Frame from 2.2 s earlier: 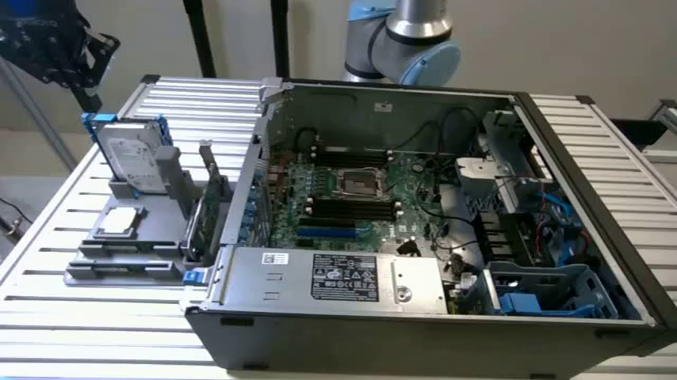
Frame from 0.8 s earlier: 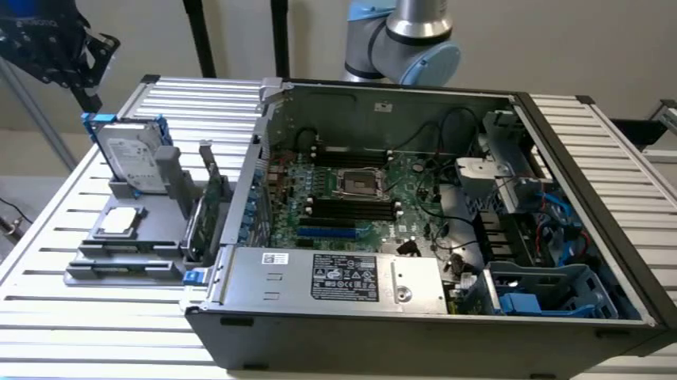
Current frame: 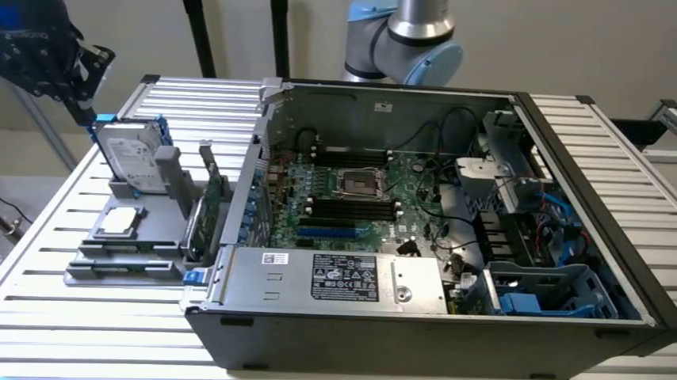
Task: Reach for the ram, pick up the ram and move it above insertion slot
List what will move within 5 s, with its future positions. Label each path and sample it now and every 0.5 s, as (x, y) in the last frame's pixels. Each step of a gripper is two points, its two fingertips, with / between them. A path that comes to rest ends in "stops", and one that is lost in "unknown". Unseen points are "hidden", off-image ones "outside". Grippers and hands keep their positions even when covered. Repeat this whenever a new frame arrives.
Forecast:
gripper: (89, 123)/(89, 123) (85, 136)/(84, 136) (82, 149)/(82, 149) (81, 162)/(81, 162) (82, 173)/(82, 173) stops

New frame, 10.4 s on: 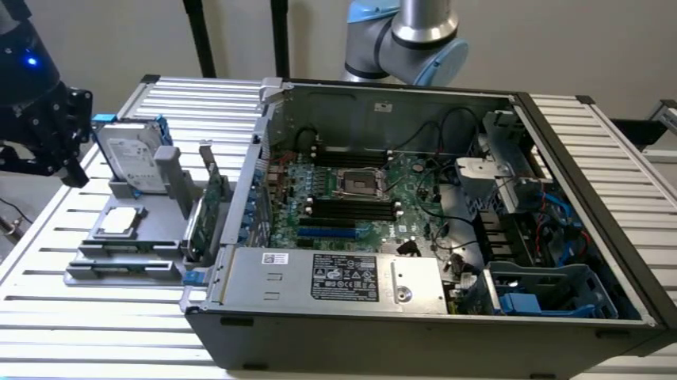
gripper: (79, 185)/(79, 186) (80, 186)/(80, 186) (81, 186)/(81, 186) (82, 186)/(81, 187) (85, 182)/(79, 191) (87, 179)/(76, 196) (90, 186)/(79, 203) (92, 193)/(82, 210) (94, 199)/(85, 216) (97, 205)/(88, 222) (99, 211)/(90, 228)

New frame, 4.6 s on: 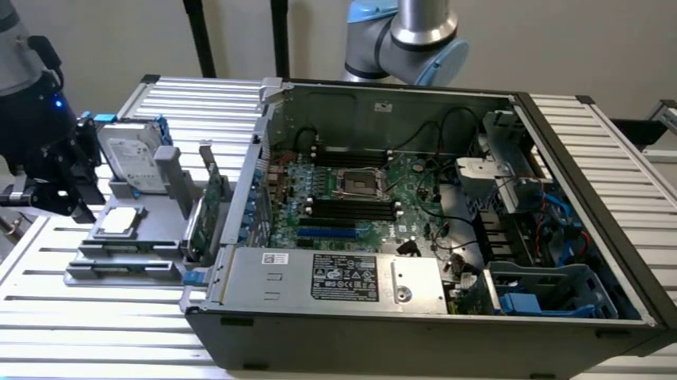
gripper: (97, 206)/(88, 223) (100, 212)/(91, 229) (102, 218)/(93, 236) (104, 224)/(96, 242) (106, 230)/(98, 248) (108, 236)/(100, 253) (111, 241)/(103, 258) (113, 245)/(106, 263) (115, 250)/(108, 267) (118, 254)/(111, 271) (120, 258)/(113, 276)

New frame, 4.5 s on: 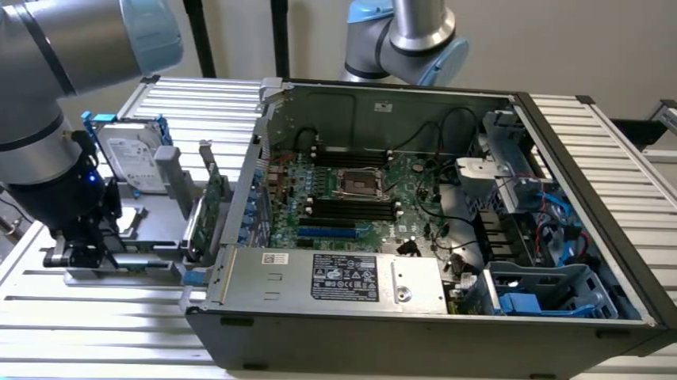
gripper: (118, 254)/(111, 271) (120, 258)/(113, 276) (122, 262)/(116, 279) (125, 265)/(118, 282) (127, 265)/(121, 282) (128, 264)/(122, 282) (129, 263)/(123, 281) (129, 263)/(123, 281) (128, 268)/(126, 276) stops

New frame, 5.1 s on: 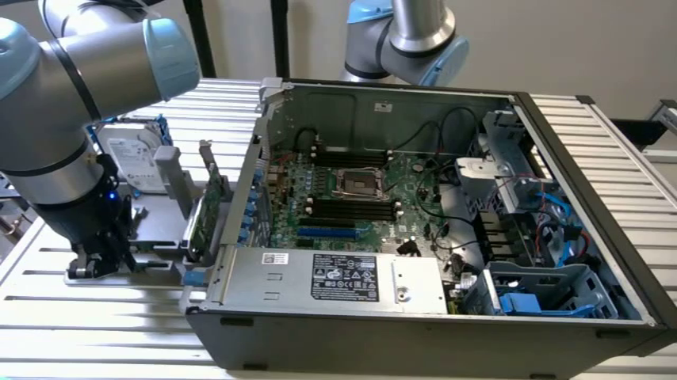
green RAM stick: (122, 269) (122, 269) (122, 269) (122, 269) (122, 269) (119, 265) (116, 259) (111, 251) (105, 242) (104, 231) (105, 222)
gripper: (128, 271)/(127, 273) (128, 271)/(127, 273) (128, 271)/(127, 273) (128, 271)/(127, 273) (128, 271)/(127, 273) (127, 269)/(126, 272) (123, 264)/(122, 266) (117, 255)/(116, 257) (110, 245)/(109, 248) (109, 234)/(108, 237) (111, 223)/(110, 225)

